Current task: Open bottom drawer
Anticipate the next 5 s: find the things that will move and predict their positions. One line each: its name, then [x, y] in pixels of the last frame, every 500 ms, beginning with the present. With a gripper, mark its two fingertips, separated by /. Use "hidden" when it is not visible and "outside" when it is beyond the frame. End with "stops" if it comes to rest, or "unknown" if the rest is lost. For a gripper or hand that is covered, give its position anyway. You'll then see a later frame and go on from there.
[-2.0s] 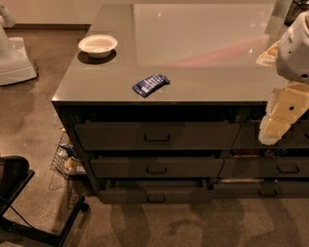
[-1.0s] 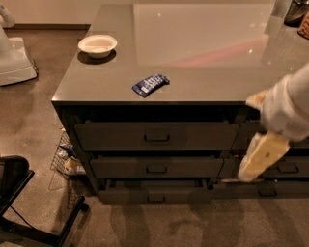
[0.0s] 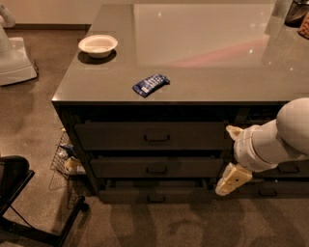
robot gripper: [227, 127]/[219, 193] [222, 136]/[214, 199] [205, 160]/[198, 215] [201, 160]/[195, 210] [197, 159]/[191, 206] [195, 161]/[189, 205] [196, 166]/[192, 214] [193, 175]/[189, 221] [190, 179]/[187, 223] [189, 182]/[186, 224] [187, 183]/[185, 223]

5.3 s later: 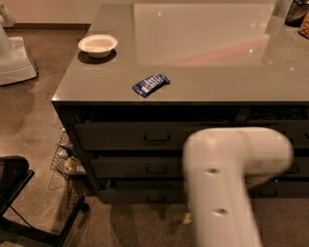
dark gray drawer: [156, 191] [156, 191] [156, 191] [156, 194] [156, 197] stops
robot gripper: [186, 183]/[184, 223] [183, 185]/[182, 219] [181, 186]/[181, 217] [182, 191]/[182, 221] [182, 196]/[183, 224] [182, 197]/[184, 225] [188, 198]/[190, 227] [201, 199]/[204, 229] [203, 195]/[206, 227] [196, 189]/[204, 216] [188, 190]/[200, 209]

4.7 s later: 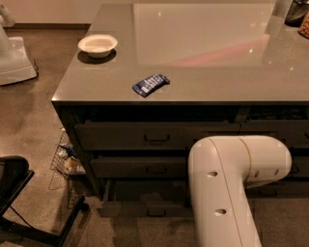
dark gray drawer: [156, 199] [156, 199] [156, 199] [156, 200] [156, 203] [156, 207] [156, 210] stops
robot gripper: [193, 188]/[203, 213] [188, 191]/[201, 207] [187, 193]/[204, 202] [187, 199]/[206, 204] [189, 208]/[207, 211] [190, 217]/[206, 218] [190, 223]/[206, 223] [191, 223]/[205, 223] [192, 220]/[203, 224] [190, 217]/[198, 222] [188, 209]/[193, 215]

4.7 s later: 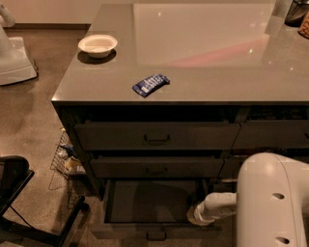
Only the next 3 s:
dark gray drawer: [156, 210] [156, 210] [156, 210] [156, 214] [156, 219] [156, 222] [156, 222]
robot gripper: [188, 215]/[195, 220] [188, 207]/[192, 213] [184, 209]/[188, 215] [188, 224]/[192, 230] [191, 238]/[196, 241] [193, 245]/[198, 245] [192, 245]/[197, 245]

